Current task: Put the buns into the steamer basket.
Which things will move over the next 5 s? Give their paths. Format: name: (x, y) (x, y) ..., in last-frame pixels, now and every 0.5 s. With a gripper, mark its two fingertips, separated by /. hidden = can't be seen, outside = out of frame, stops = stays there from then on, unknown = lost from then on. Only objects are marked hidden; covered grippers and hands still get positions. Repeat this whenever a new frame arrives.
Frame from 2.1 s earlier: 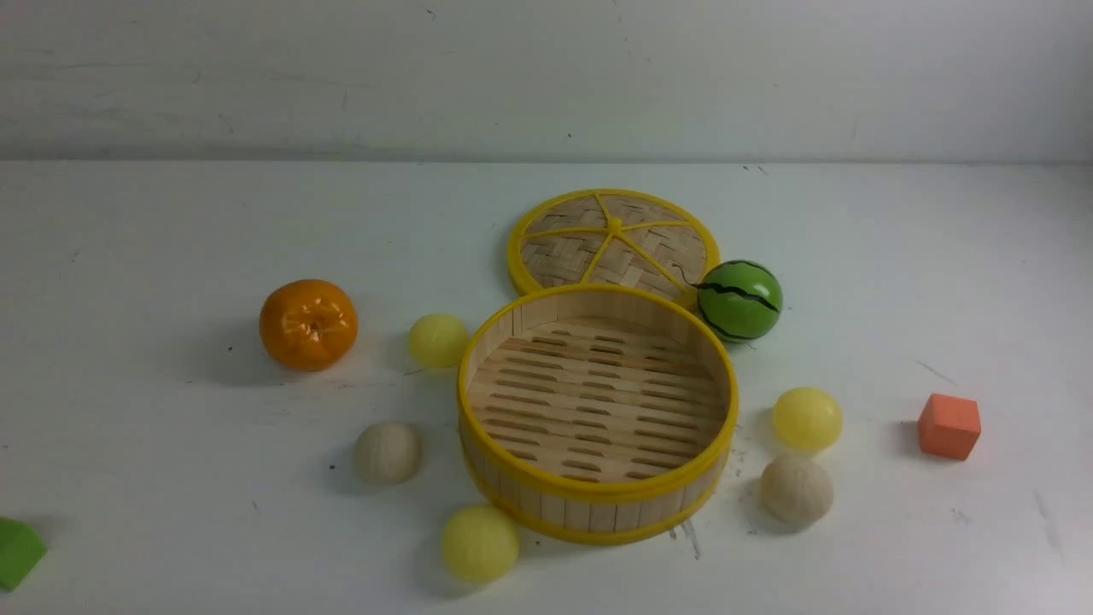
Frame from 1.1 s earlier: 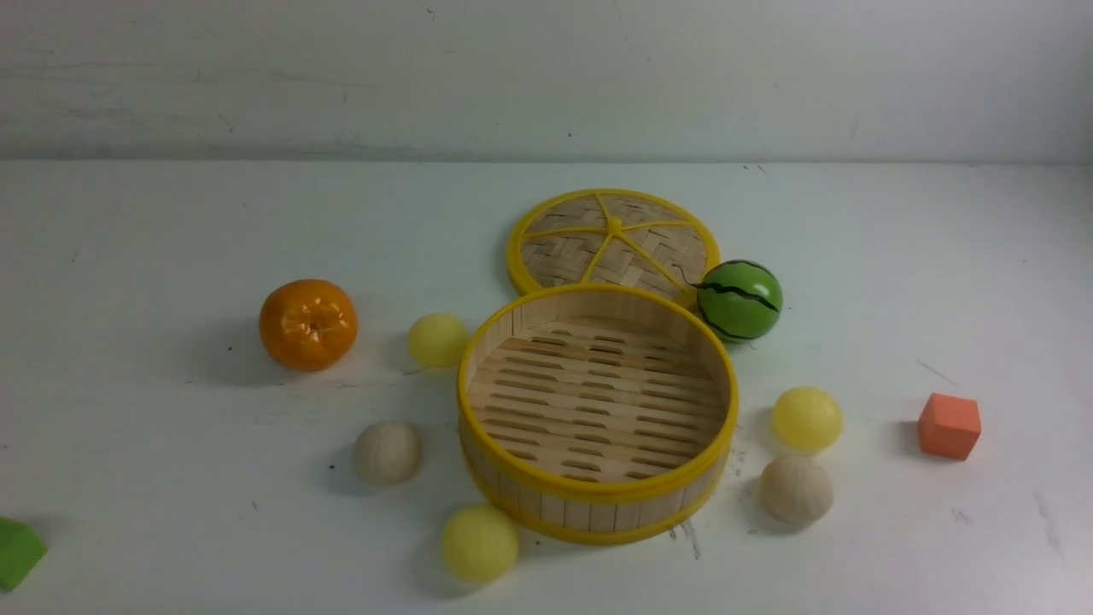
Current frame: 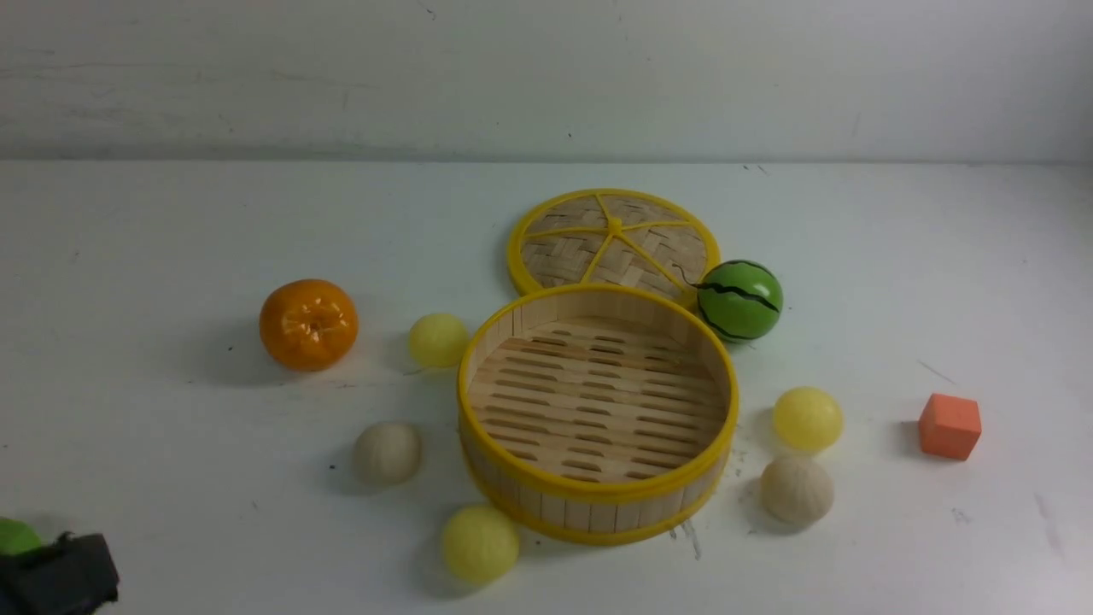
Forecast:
white bun: (388, 453) (388, 453) (389, 453) (390, 454) (405, 436) (475, 346) (525, 402) (531, 420) stops
robot's left gripper: (81, 556)/(81, 556) (289, 537)/(289, 537) (377, 432)/(377, 432) (367, 419)/(397, 424) (376, 436)/(399, 440) (428, 331)/(428, 331) (529, 409)/(540, 413) (471, 360)/(511, 369) (460, 520)/(466, 522) (462, 501)/(494, 518) (471, 536)/(501, 552)

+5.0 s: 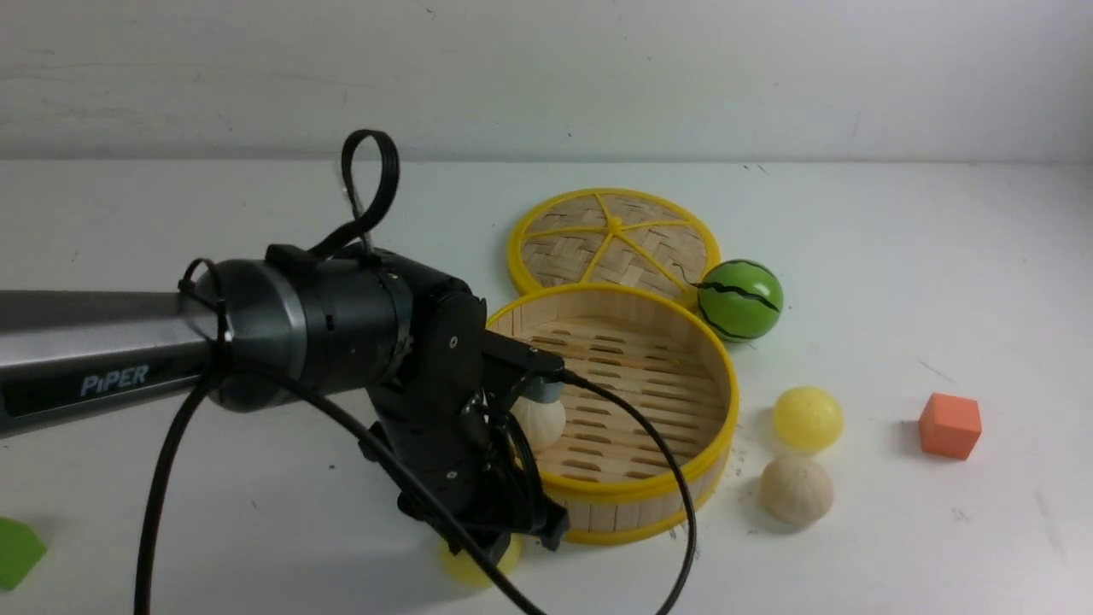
yellow bun: (478, 545) (477, 512) (522, 452) (604, 431) (603, 442) stops
yellow bun: hidden hidden hidden (439, 342) (439, 342) (439, 342) (439, 342) (441, 324) (460, 270) (524, 348) (543, 367)
robot's left gripper: (471, 536)/(501, 552) (481, 538)/(482, 538) (562, 385)/(562, 385) (594, 434)/(600, 438) (523, 274)/(562, 295) (445, 307)/(457, 311) (432, 306)/(458, 316) (441, 320)/(448, 322) (492, 229)/(492, 229) (541, 337)/(547, 341) (509, 207)/(541, 217)

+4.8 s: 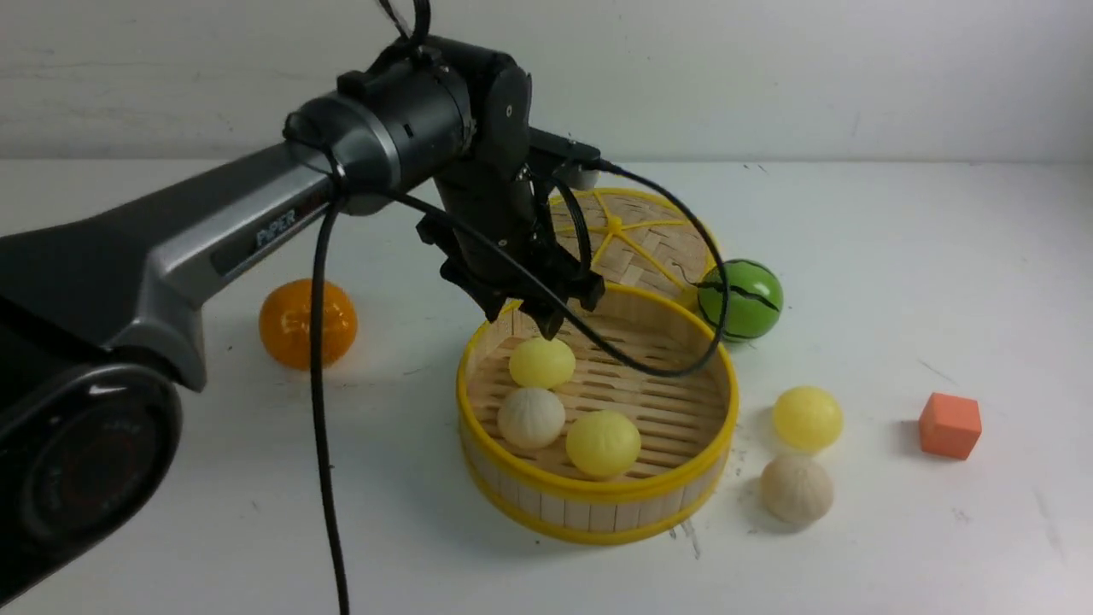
white bun: (796, 489) (796, 489) (796, 489) (796, 489) (796, 489) (797, 489) (799, 489) (802, 489) (739, 375) (697, 378) (680, 396)
robot's left gripper: (506, 301)/(557, 323) (467, 197)/(467, 197) (284, 490)/(284, 490) outside outside stops
robot's right gripper: outside outside outside outside (989, 494)/(1027, 495) (806, 482)/(839, 480) (781, 469)/(815, 468) (785, 480)/(805, 479) (752, 342)/(755, 341) (681, 389)/(691, 387) (711, 305)/(779, 292)

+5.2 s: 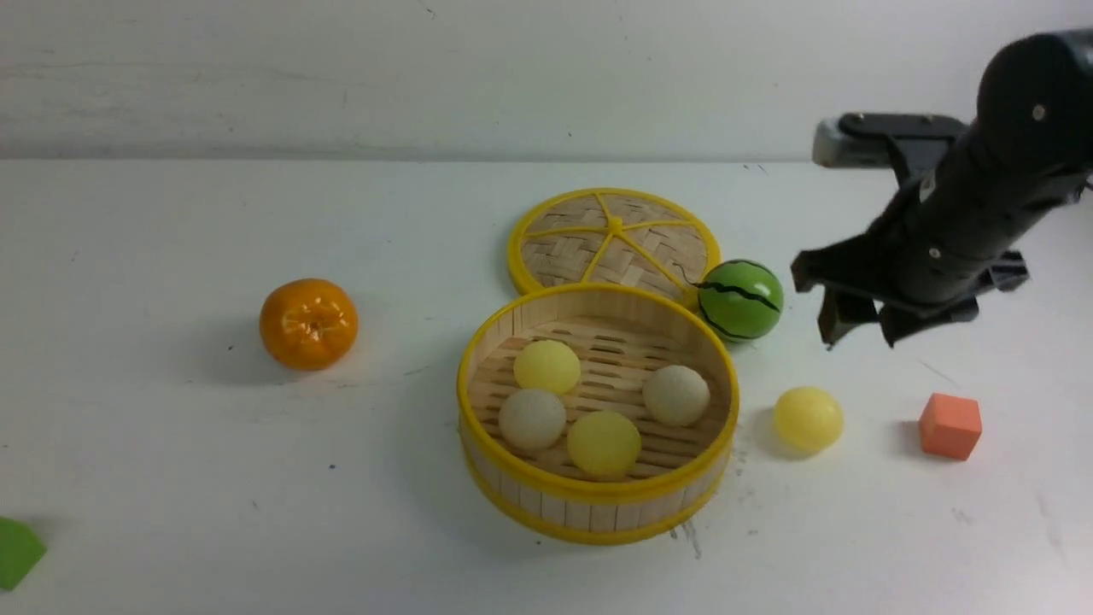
yellow bun: (806, 419) (806, 419) (806, 420) (816, 389) (741, 380) (667, 370) (621, 363) stops
robot's right gripper: (819, 331)/(876, 329) (800, 388)/(832, 389) (792, 401)/(822, 403) (810, 373)/(812, 373) (638, 324)/(640, 324) (601, 337)/(636, 339) (783, 281)/(810, 279) (1074, 525)/(1074, 525) outside outside outside

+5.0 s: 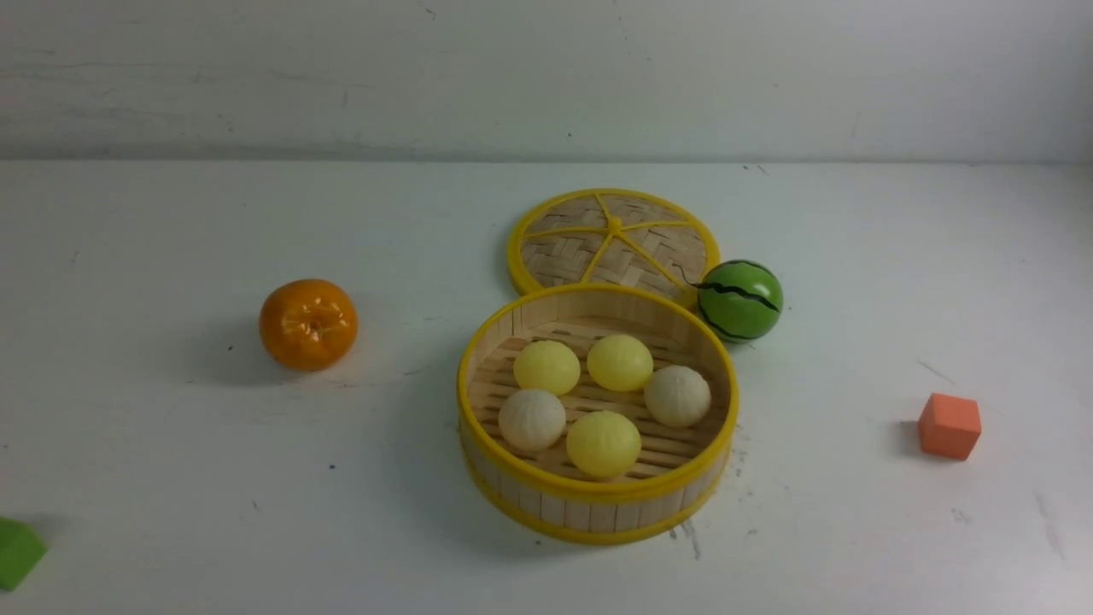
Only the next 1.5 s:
robot's left gripper: outside (102, 608)/(118, 613) outside outside

